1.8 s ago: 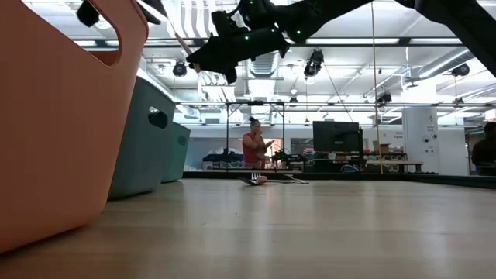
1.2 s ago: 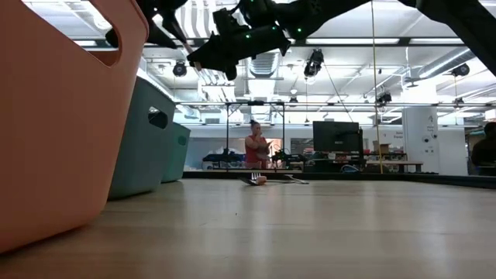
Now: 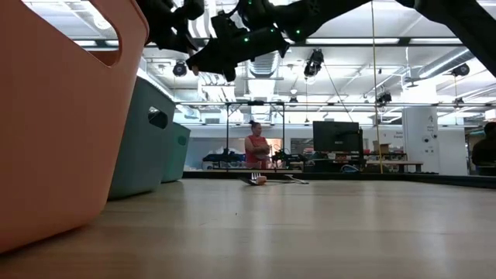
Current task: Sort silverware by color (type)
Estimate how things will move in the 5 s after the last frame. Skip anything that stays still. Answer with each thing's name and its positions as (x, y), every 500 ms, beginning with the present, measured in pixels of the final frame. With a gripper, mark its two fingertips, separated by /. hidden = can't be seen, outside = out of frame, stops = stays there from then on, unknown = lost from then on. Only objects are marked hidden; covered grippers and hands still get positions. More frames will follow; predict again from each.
pink-handled fork: (259, 179) (259, 179) (259, 179) (259, 179) (261, 179) (262, 179) (256, 172) (247, 155) (229, 111) (203, 72) (201, 70)
silver metal fork: (265, 182) (265, 182) (265, 182) (265, 182) (268, 182) (273, 183) (276, 183) stops
robot's left gripper: (192, 53)/(194, 52) (145, 68)/(147, 68) (126, 94)/(134, 96) (124, 79)/(135, 80) (109, 57)/(120, 55) (102, 50)/(113, 46) (97, 50)/(107, 47) (89, 46)/(99, 42) (118, 53)/(125, 43) (160, 60)/(166, 48) (180, 60)/(189, 51)
robot's right gripper: (189, 57)/(191, 60) (225, 86)/(229, 96) (244, 137)/(248, 142) (247, 169)/(257, 171) (256, 176)/(268, 178) (259, 182)/(270, 183) (263, 192)/(266, 192) (249, 165)/(252, 166) (221, 106)/(224, 108) (203, 67)/(205, 70) (200, 65)/(202, 67)

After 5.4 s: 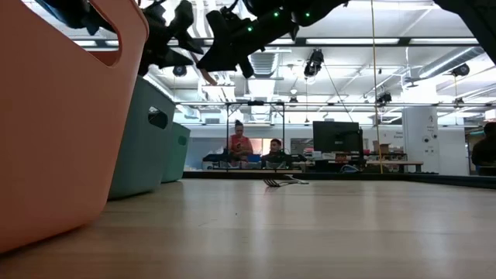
pink-handled fork: (201, 69) (201, 67) (171, 71) hidden hidden hidden hidden hidden hidden hidden hidden
silver metal utensil: (296, 180) (296, 180) (296, 180) (296, 180) (296, 180) (296, 180) (296, 180) (297, 180) (288, 173) (255, 145) (220, 93)
robot's left gripper: (193, 61)/(202, 52) (197, 49)/(197, 49) (168, 63)/(169, 63) (133, 97)/(133, 97) (133, 102)/(137, 102) (131, 84)/(136, 82) (127, 75)/(132, 72) (126, 75)/(131, 73) (126, 75)/(131, 73) (120, 84)/(126, 82) (117, 86)/(122, 84)
robot's right gripper: (199, 64)/(201, 66) (201, 62)/(203, 64) (219, 76)/(226, 83) (261, 138)/(265, 139) (282, 163)/(291, 163) (283, 169)/(293, 170) (285, 177)/(294, 177) (285, 182)/(291, 183) (275, 176)/(281, 178) (253, 148)/(258, 152) (220, 93)/(222, 100)

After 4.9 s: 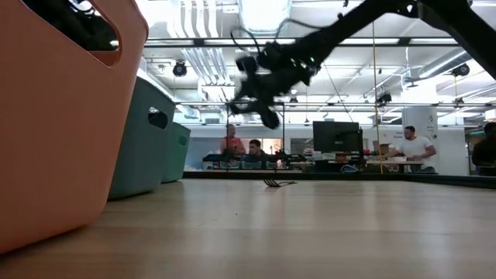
silver metal utensil: (232, 109) (177, 48) (146, 25) hidden hidden hidden hidden hidden hidden hidden hidden
robot's left gripper: (118, 88)/(123, 86) (111, 76)/(116, 74) (104, 65)/(110, 60) (94, 54)/(100, 48) (86, 53)/(92, 47) (84, 56)/(89, 51) (75, 59)/(82, 54) (76, 59)/(82, 53) (67, 32)/(72, 26) outside outside
robot's right gripper: (230, 109)/(233, 116) (178, 35)/(180, 44) (116, 1)/(119, 13) (83, 43)/(91, 63) (138, 6)/(145, 28) (237, 83)/(241, 91) (249, 151)/(258, 158) (264, 178)/(277, 180) (262, 173)/(277, 175) (264, 174)/(280, 176) (272, 181)/(288, 182)

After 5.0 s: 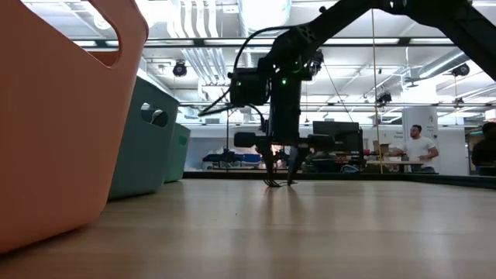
silver metal fork: (278, 183) (279, 181) (272, 161) (236, 102) (170, 59) hidden hidden hidden hidden hidden hidden
robot's left gripper: outside outside outside (39, 3)/outside (77, 22)/(81, 14) (72, 16)/(76, 7) (51, 11)/(54, 2) (49, 10)/(51, 1) outside outside outside
robot's right gripper: (272, 181)/(288, 182) (281, 193)/(284, 193) (270, 161)/(271, 161) (235, 93)/(235, 93) (178, 35)/(179, 36) (119, 47)/(120, 49) outside/(125, 10) outside (321, 38)/(322, 46) (340, 80)/(340, 87) (351, 113)/(353, 120)

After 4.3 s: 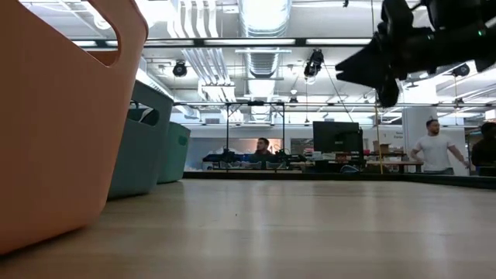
robot's left gripper: outside outside outside outside (59, 7)/outside (99, 101)/(104, 97) (106, 125)/(109, 120) stops
robot's right gripper: (333, 67)/(333, 74) (347, 101)/(349, 109) (353, 118)/(355, 125) (359, 98)/(360, 106) (363, 92)/(364, 100) (365, 81)/(365, 90) (367, 81)/(367, 90) (368, 99)/(370, 106) (372, 92)/(375, 99) stops

